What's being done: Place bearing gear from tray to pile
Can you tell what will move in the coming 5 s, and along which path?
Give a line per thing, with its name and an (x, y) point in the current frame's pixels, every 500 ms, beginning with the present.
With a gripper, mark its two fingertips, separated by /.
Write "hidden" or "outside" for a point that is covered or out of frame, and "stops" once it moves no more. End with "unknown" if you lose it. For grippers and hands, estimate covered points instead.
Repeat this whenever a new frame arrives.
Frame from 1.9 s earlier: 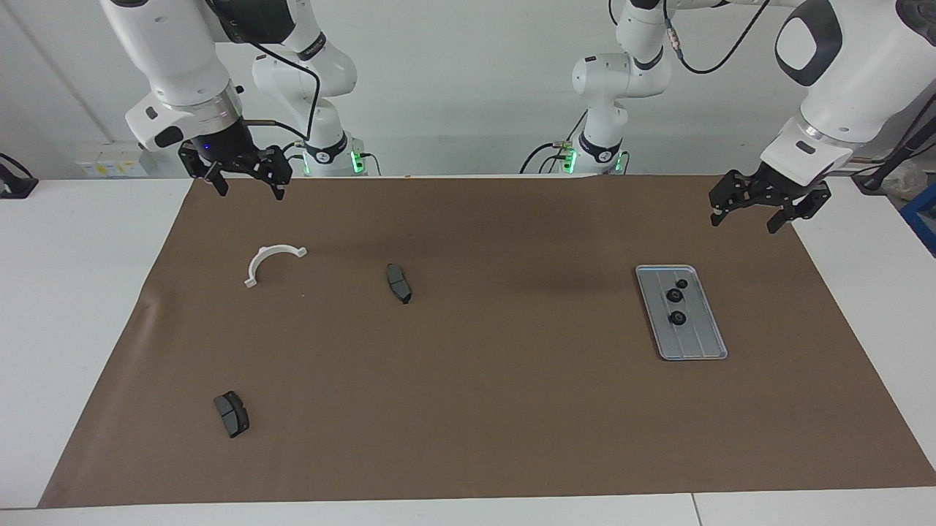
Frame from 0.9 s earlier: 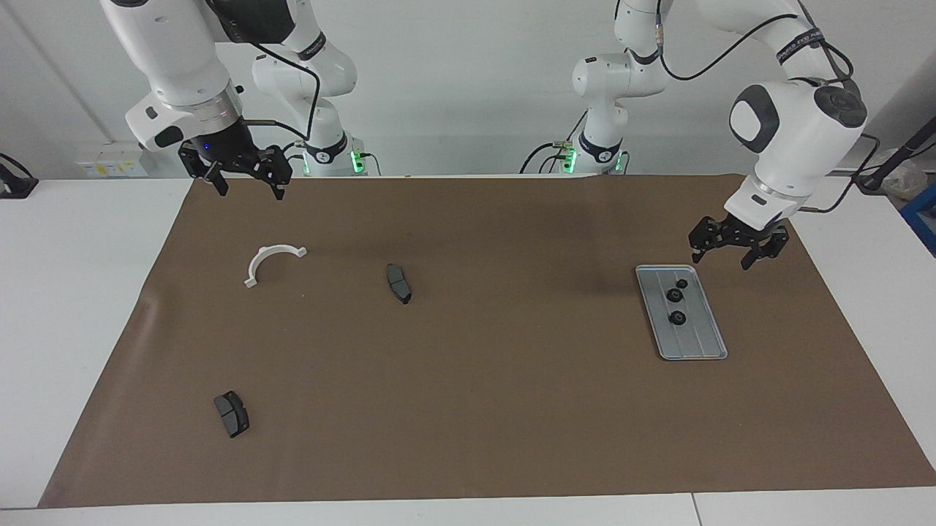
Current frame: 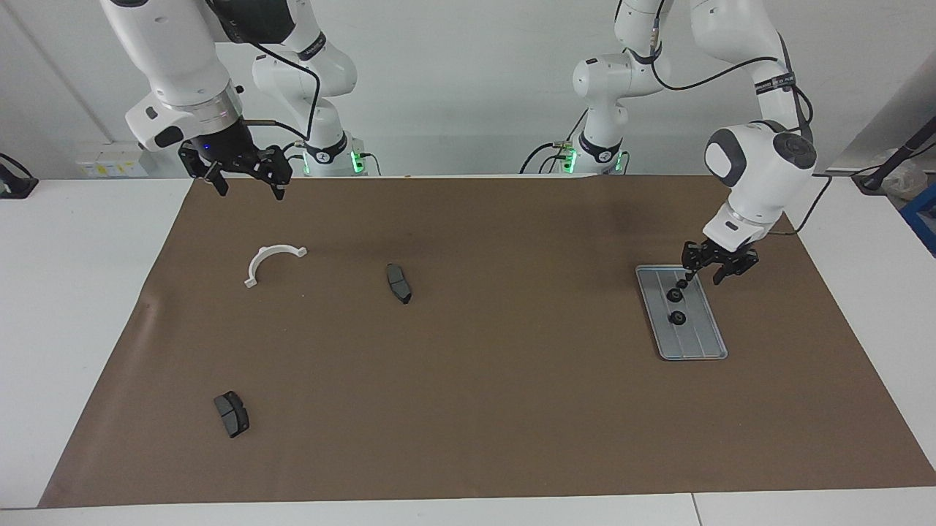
small black bearing gear: (682, 283) (682, 283) (682, 283) (682, 283) (682, 283) (682, 283) (682, 284) (686, 286) (640, 293) (562, 290) (513, 295)
robot's left gripper: (690, 279)/(716, 282) (679, 278)/(701, 281) (673, 282)/(695, 285) (673, 285)/(693, 288) (673, 286)/(690, 288) (674, 286)/(688, 288) (676, 287)/(686, 288) (686, 288)/(697, 289) (634, 297)/(644, 297) (541, 283)/(551, 281) (480, 298)/(492, 295)

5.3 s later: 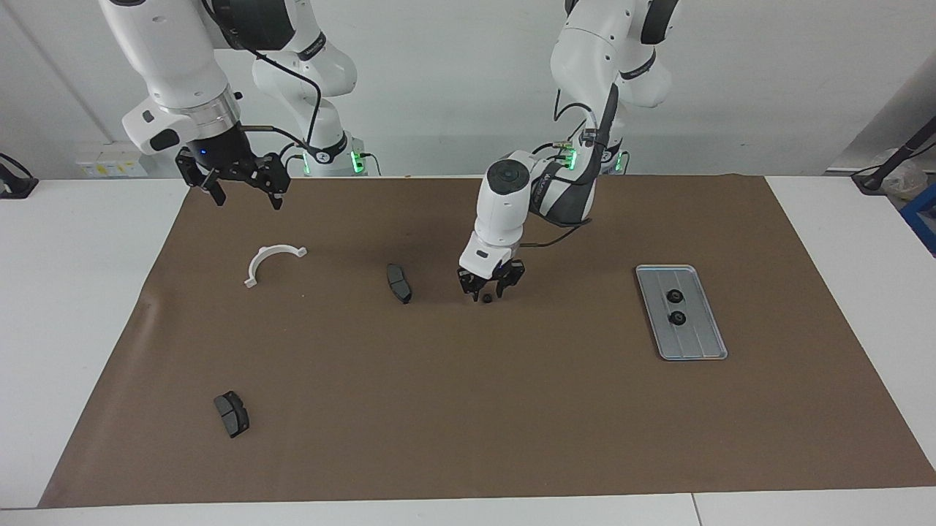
small black bearing gear: (487, 298) (487, 298) (487, 298) (487, 298) (487, 298) (487, 298) (487, 299) (487, 299) (487, 300) (446, 322) (388, 338)
larger black bearing gear: (674, 295) (674, 295) (674, 295) (674, 295) (674, 295) (674, 295) (674, 295) (674, 295) (674, 295) (674, 295) (653, 297)
robot's left gripper: (475, 300)/(496, 296) (567, 305)/(606, 298) (670, 299)/(712, 303) (688, 312)/(726, 316) (674, 313)/(710, 318) (658, 306)/(686, 311) (661, 303)/(688, 308) (664, 297)/(687, 302) (666, 297)/(687, 302) (669, 298)/(684, 301) (676, 301)/(691, 303)
robot's right gripper: (223, 201)/(275, 205) (255, 225)/(305, 226) (354, 254)/(399, 254) (424, 276)/(465, 276) (456, 297)/(496, 298) (470, 298)/(501, 298) (477, 303)/(502, 302) (477, 303)/(496, 303) (481, 303)/(491, 303) (445, 324)/(456, 325) (354, 345)/(365, 346)

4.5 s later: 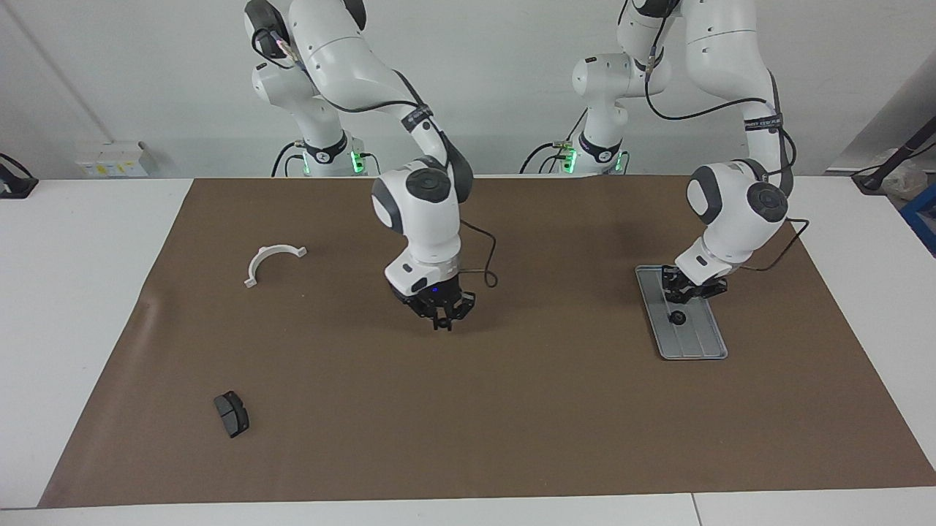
small black bearing gear: (442, 324) (382, 340) (337, 354) (337, 365) stops
larger black bearing gear: (674, 295) (651, 298) (609, 296) (526, 292) (484, 303) stops
robot's left gripper: (670, 298)/(684, 301) (676, 301)/(691, 303) (600, 300)/(615, 299) (516, 295)/(530, 291) (473, 305)/(494, 300) (494, 313)/(530, 303) (611, 320)/(651, 317) (676, 321)/(714, 320) (676, 327)/(705, 326) (673, 326)/(695, 325) (673, 325)/(688, 324)
robot's right gripper: (436, 328)/(447, 329) (350, 345)/(361, 347) (332, 356)/(343, 357) (329, 369)/(340, 370) (314, 367)/(352, 371) (316, 344)/(360, 348) (398, 310)/(441, 311) (450, 299)/(492, 296) (469, 308)/(508, 306) (469, 309)/(501, 308) (474, 306)/(499, 306)

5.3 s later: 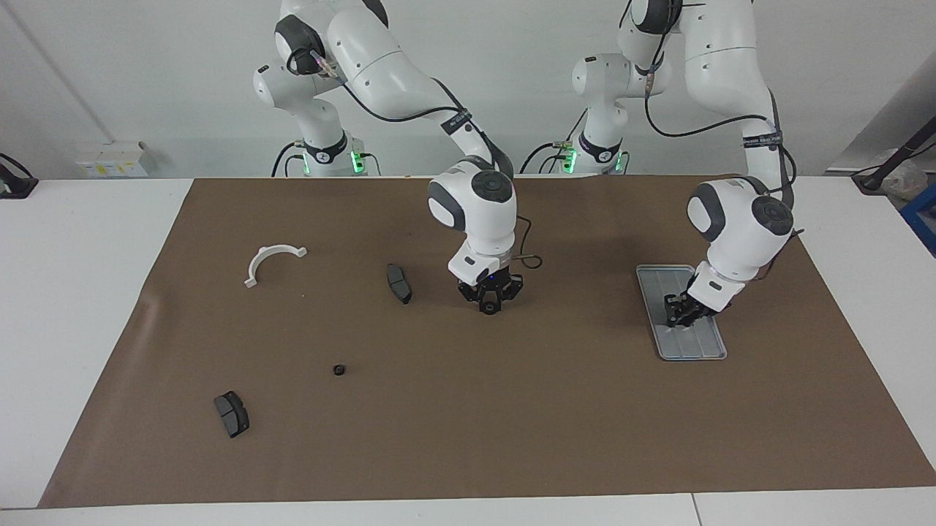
larger black bearing gear: (490, 307) (486, 311) (438, 326) (389, 322) (369, 303) (357, 290) (348, 285) stops
larger black bearing gear: (677, 317) (674, 314) (607, 308) (536, 301) (494, 304) (480, 305) stops
robot's left gripper: (673, 325)/(687, 324) (670, 322)/(684, 321) (610, 315)/(624, 312) (538, 305)/(551, 299) (484, 309)/(498, 304) (457, 304)/(486, 294) (505, 318)/(536, 304) (634, 304)/(670, 293) (708, 300)/(753, 297) (719, 295)/(766, 295) (712, 244)/(760, 245)
robot's right gripper: (481, 309)/(498, 309) (478, 315)/(493, 315) (437, 329)/(453, 331) (376, 323)/(392, 325) (360, 305)/(375, 305) (349, 289)/(363, 288) (334, 285)/(362, 283) (371, 293)/(411, 292) (427, 294)/(468, 291) (463, 307)/(502, 305) (467, 310)/(499, 308)

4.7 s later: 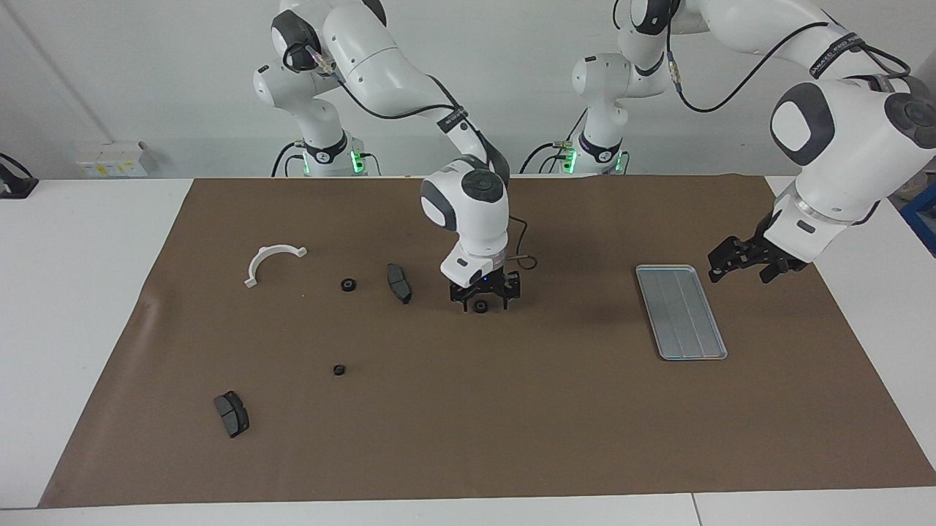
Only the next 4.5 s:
larger black bearing gear: (480, 305) (480, 305) (480, 305) (470, 314) (378, 321) (311, 329) (298, 328) stops
robot's left gripper: (716, 278)/(764, 278) (709, 224)/(756, 226) (705, 217)/(751, 219) (707, 218)/(755, 220) (712, 220)/(762, 221) stops
robot's right gripper: (466, 309)/(503, 308) (466, 310)/(496, 309) (473, 311)/(489, 310) (463, 318)/(478, 318) (369, 322)/(386, 323) (294, 333)/(311, 333) (270, 324)/(303, 323) (246, 306)/(292, 309) (220, 248)/(273, 253) (216, 206)/(269, 211)

